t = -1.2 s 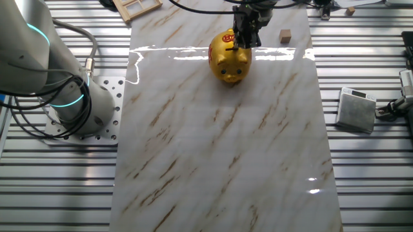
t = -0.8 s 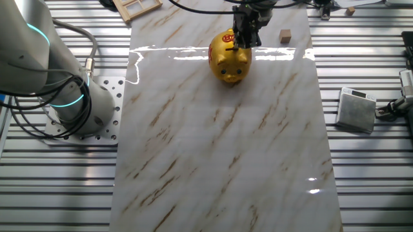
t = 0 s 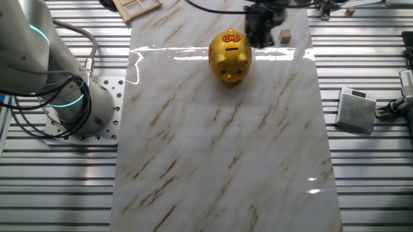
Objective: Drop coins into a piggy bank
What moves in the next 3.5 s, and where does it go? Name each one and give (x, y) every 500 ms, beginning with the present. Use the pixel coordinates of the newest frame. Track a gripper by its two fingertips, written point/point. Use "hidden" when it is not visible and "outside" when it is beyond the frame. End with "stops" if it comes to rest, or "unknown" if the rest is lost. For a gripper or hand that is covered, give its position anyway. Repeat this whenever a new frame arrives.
gripper: (247, 46)/(247, 47) (263, 48)/(263, 48) (263, 47)/(263, 47) (265, 52)/(265, 52) (272, 79)/(272, 79) (274, 90)/(274, 90) (277, 91)/(277, 91) (290, 117)/(290, 117)

